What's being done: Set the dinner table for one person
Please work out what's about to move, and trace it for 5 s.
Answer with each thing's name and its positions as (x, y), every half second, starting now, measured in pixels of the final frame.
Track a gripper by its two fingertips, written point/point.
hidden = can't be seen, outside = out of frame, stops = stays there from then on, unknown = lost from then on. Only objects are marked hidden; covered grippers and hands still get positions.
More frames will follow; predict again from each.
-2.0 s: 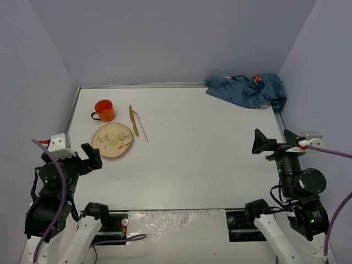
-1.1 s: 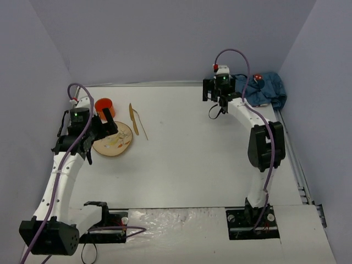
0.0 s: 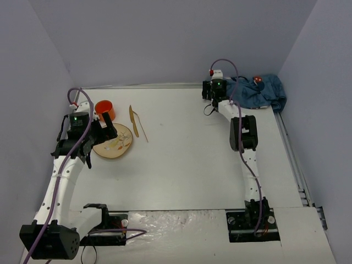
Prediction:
blue cartoon placemat: (250, 92) (250, 92) (242, 104) (202, 128) (196, 140) (196, 140) (196, 140) (198, 138) (202, 135) (202, 136) (208, 132)
robot's left gripper: (95, 137)/(115, 130) (95, 137)/(115, 130) (97, 136)/(117, 129) (102, 145)/(121, 138) (138, 143)/(157, 140) (158, 150)/(176, 149) (162, 149)/(176, 149) (160, 151)/(171, 150) (158, 152)/(169, 151) (157, 152)/(168, 152) (161, 147)/(172, 148)
robot's right gripper: (207, 93)/(219, 92) (216, 95)/(216, 95) (209, 86)/(210, 86) (171, 171)/(172, 170) (192, 124)/(207, 123) (216, 137)/(229, 137) (217, 137)/(226, 137) (227, 110)/(228, 110) (231, 80)/(246, 80) (227, 120)/(242, 121) (242, 125)/(253, 133)

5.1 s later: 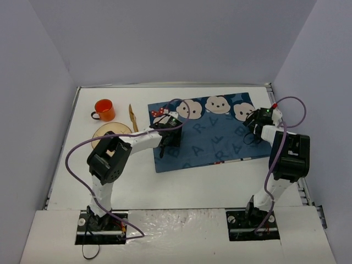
blue cartoon placemat: (210, 131) (216, 130) (218, 130) (218, 128) (219, 125) stops
robot's left gripper: (164, 142)/(176, 144) (168, 136)/(181, 137) (164, 139)/(179, 139) (168, 138)/(182, 136) (171, 135)/(185, 132) (168, 136)/(182, 132) (158, 136)/(176, 134) (133, 121)/(153, 115) (96, 163)/(112, 149) (98, 172)/(106, 157) (102, 161)/(107, 150)
robot's right gripper: (248, 126)/(257, 135) (248, 128)/(261, 135) (244, 128)/(258, 132) (245, 123)/(259, 126) (245, 117)/(259, 120) (245, 116)/(259, 118) (245, 114)/(260, 117) (248, 79)/(270, 84) (218, 107)/(232, 111) (195, 131)/(207, 131) (193, 135)/(205, 133)

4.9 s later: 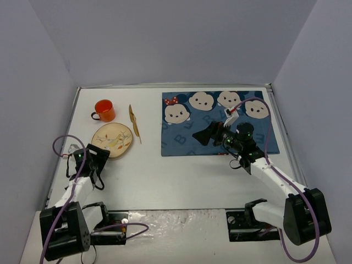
beige bird-pattern plate: (112, 140) (112, 140) (114, 144) (126, 146) (161, 117) (205, 102) (215, 109) (216, 114) stops
robot's left gripper: (101, 164)/(107, 152) (104, 155)/(105, 151) (103, 157)/(104, 156) (110, 160)/(110, 158) (145, 125)/(146, 124) (189, 107)/(189, 106) (200, 114)/(201, 113) (202, 118)/(203, 117) (202, 120)/(202, 119) (200, 120)/(207, 113) (182, 122)/(195, 117)
robot's right gripper: (193, 135)/(205, 133) (193, 135)/(206, 132) (194, 134)/(207, 132) (195, 134)/(209, 131) (200, 127)/(215, 125) (205, 126)/(222, 125) (207, 126)/(224, 126) (208, 127)/(225, 126) (208, 127)/(226, 127) (209, 126)/(227, 127) (223, 109)/(241, 115)

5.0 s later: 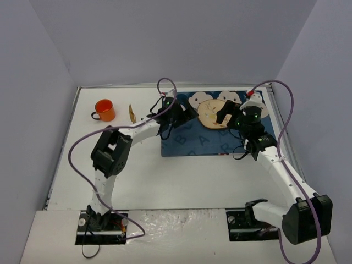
robot's left gripper: (186, 122)/(198, 116) (173, 135)/(184, 133) (173, 136)/(180, 135) (173, 137)/(179, 136) (172, 138)/(178, 137) (171, 139)/(180, 137) (166, 134)/(182, 132) (138, 123)/(156, 117) (93, 115)/(110, 105) (87, 100)/(105, 100) (95, 105)/(107, 107)
robot's right gripper: (218, 113)/(237, 118) (235, 97)/(251, 101) (241, 95)/(250, 96) (243, 98)/(251, 99) (245, 95)/(253, 96) (245, 93)/(256, 95) (244, 85)/(260, 88) (230, 97)/(248, 101) (189, 123)/(207, 121) (173, 147)/(189, 141) (173, 152)/(189, 145)

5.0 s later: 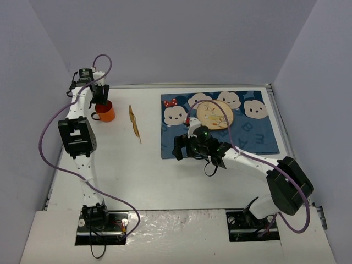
orange mug: (105, 111) (111, 108) (114, 113) (153, 126) (159, 132) (155, 138) (148, 139) stops
robot's left gripper: (96, 104)/(106, 105) (103, 105)/(105, 105) (105, 112)/(106, 111) (148, 133)/(150, 133) (152, 133)/(153, 132) (145, 139)/(146, 138) (137, 141)/(139, 140) (131, 140)/(144, 131) (93, 132)/(112, 121) (78, 145)/(97, 133) (77, 144)/(97, 133)
robot's right gripper: (173, 153)/(189, 146) (172, 154)/(188, 147) (175, 152)/(191, 144) (180, 149)/(198, 141) (180, 151)/(196, 141) (176, 153)/(192, 142) (173, 155)/(188, 144) (167, 156)/(182, 144) (150, 152)/(164, 140) (147, 150)/(158, 141) (148, 147)/(155, 142)

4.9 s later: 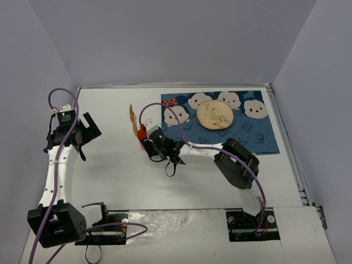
orange mug: (146, 138) (145, 138) (148, 127) (206, 88) (237, 84) (248, 89) (251, 92) stops
robot's left gripper: (77, 144)/(96, 133) (77, 144)/(96, 133) (77, 145)/(96, 133) (79, 144)/(98, 133) (80, 144)/(100, 133) (83, 144)/(102, 133) (84, 144)/(103, 133) (84, 144)/(103, 133) (86, 144)/(105, 134) (105, 145)/(125, 137) (121, 129)/(137, 124)
robot's right gripper: (148, 148)/(156, 142) (150, 144)/(153, 142) (154, 136)/(156, 134) (207, 94)/(209, 92) (241, 88)/(244, 87) (250, 95)/(252, 94) (254, 98)/(257, 97) (252, 98)/(259, 96) (243, 91)/(261, 90) (198, 113)/(216, 111) (186, 137)/(204, 134)

